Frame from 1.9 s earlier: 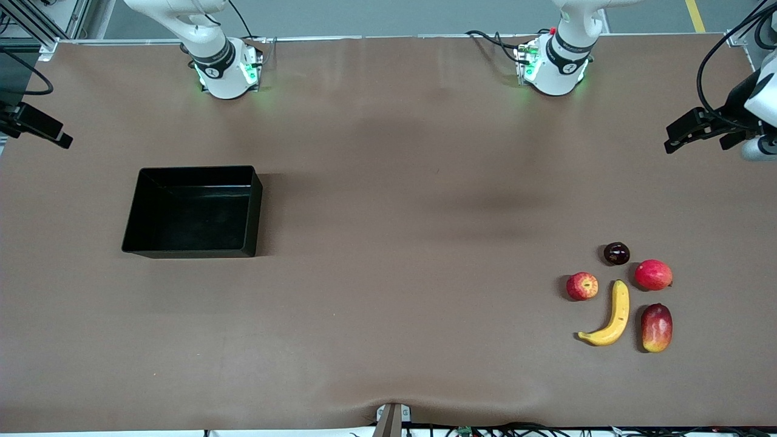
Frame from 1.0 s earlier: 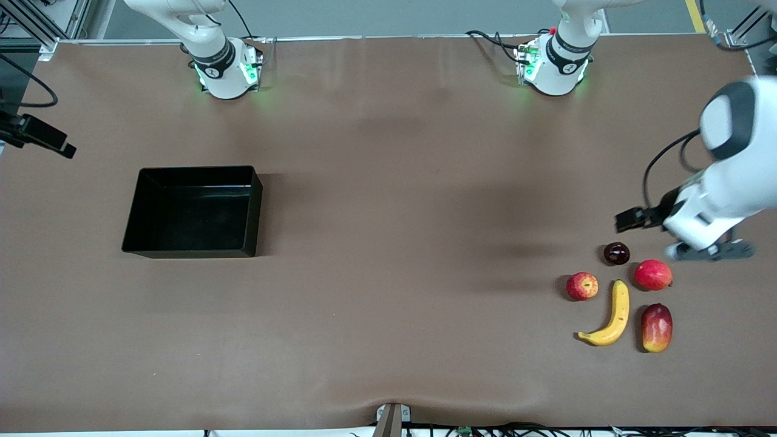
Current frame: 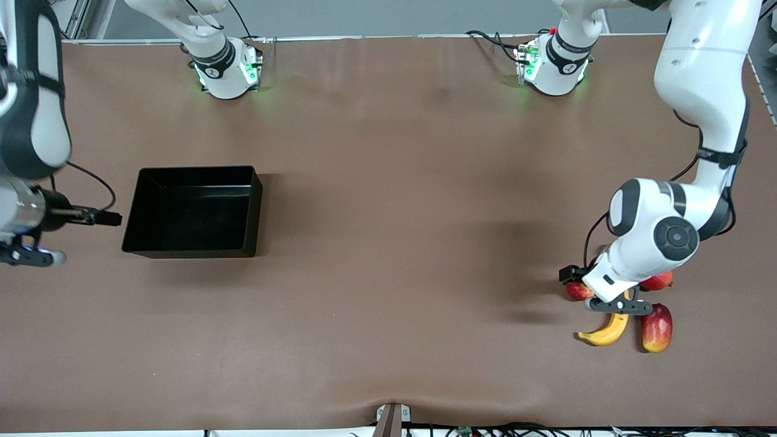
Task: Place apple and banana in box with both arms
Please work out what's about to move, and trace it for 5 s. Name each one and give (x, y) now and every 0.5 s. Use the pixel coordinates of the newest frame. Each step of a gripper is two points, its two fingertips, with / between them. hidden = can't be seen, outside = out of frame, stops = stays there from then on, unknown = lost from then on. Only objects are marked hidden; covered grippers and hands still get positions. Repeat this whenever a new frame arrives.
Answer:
black box: (193, 212) (193, 212) (193, 212) (196, 210) (200, 208) (204, 206) (259, 212) (331, 220) (397, 227) (434, 229) (441, 229)
red apple: (583, 286) (583, 286) (583, 286) (588, 286) (594, 285) (600, 284) (612, 277) (620, 273) (618, 273) (597, 269) (563, 261)
robot's left gripper: (565, 282)/(600, 285) (565, 288)/(600, 290) (569, 287)/(603, 289) (571, 284)/(601, 287) (574, 286)/(597, 288) (587, 283)/(613, 286) (599, 274)/(626, 275) (607, 270)/(635, 270) (605, 269)/(633, 270) (588, 267)/(615, 267) (528, 251)/(553, 248)
robot's right gripper: (76, 214)/(117, 220) (96, 230)/(133, 234) (101, 226)/(134, 226) (124, 218)/(143, 218) (134, 218)/(136, 218) (141, 213)/(143, 213) (178, 216)/(180, 216) (272, 219)/(274, 219) (336, 221)/(338, 221) (378, 221)/(380, 221) (377, 224)/(393, 227)

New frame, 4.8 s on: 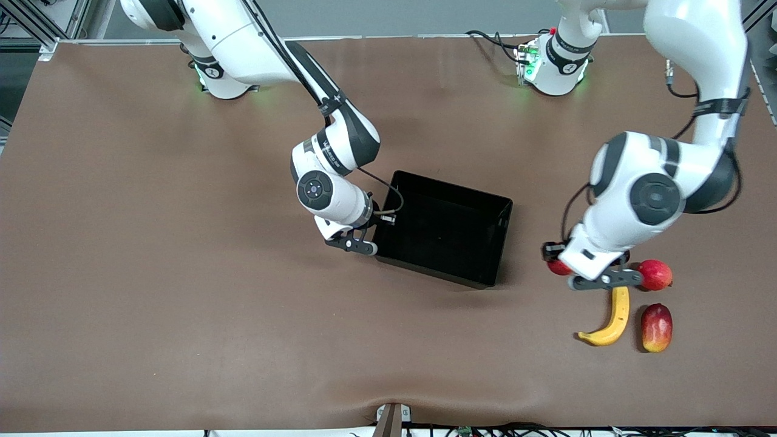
red apple: (563, 261) hidden hidden hidden hidden hidden hidden (470, 223) stops
robot's left gripper: (549, 259)/(575, 256) (485, 233)/(510, 228) (461, 226)/(484, 224) (459, 225)/(480, 223) (453, 231)/(485, 227) (493, 255)/(531, 252) (577, 281)/(615, 290) (599, 298)/(633, 316) (599, 307)/(629, 324) (608, 318)/(620, 325) (602, 317)/(615, 324)
robot's right gripper: (379, 222)/(388, 223) (349, 226)/(381, 232) (269, 237)/(307, 246) (162, 218)/(209, 223) (83, 173)/(130, 180) (64, 150)/(112, 153) (55, 155)/(104, 154) (49, 156)/(98, 156) (50, 157)/(100, 156) (40, 158)/(90, 158) (37, 159)/(89, 157)

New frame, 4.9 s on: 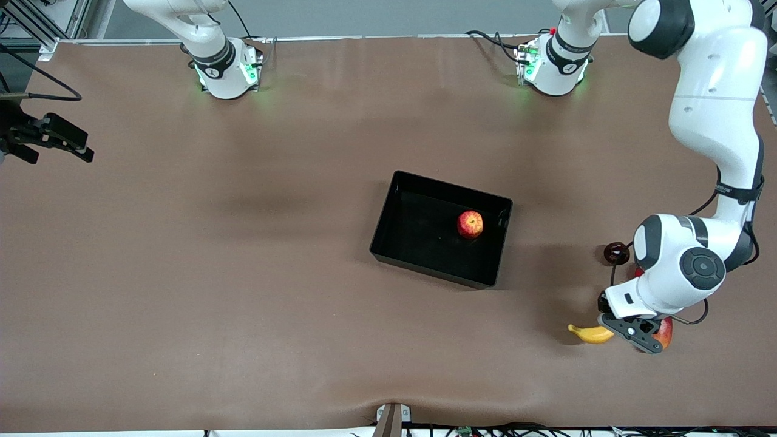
yellow banana: (609, 314) (565, 287) (497, 258) (448, 233) (431, 216) (422, 216) stops
robot's left gripper: (605, 319)/(618, 327) (562, 286)/(576, 292) (489, 253)/(503, 256) (439, 222)/(452, 222) (429, 205)/(441, 204) (423, 209)/(435, 209) (418, 214)/(430, 214) (418, 217)/(431, 217) (406, 223)/(438, 222) (438, 240)/(475, 232) (532, 252)/(573, 240)

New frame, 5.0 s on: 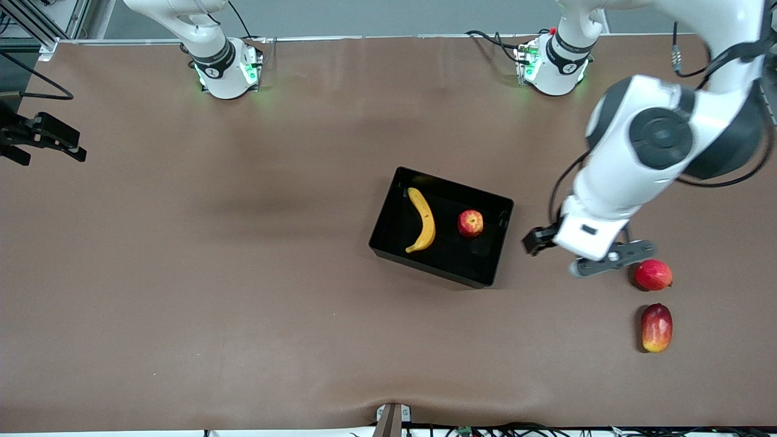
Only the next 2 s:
robot's left gripper: (530, 252)/(571, 240) (586, 209)/(634, 200) (627, 190)/(678, 185) (648, 167)/(700, 163) (643, 153)/(694, 151)

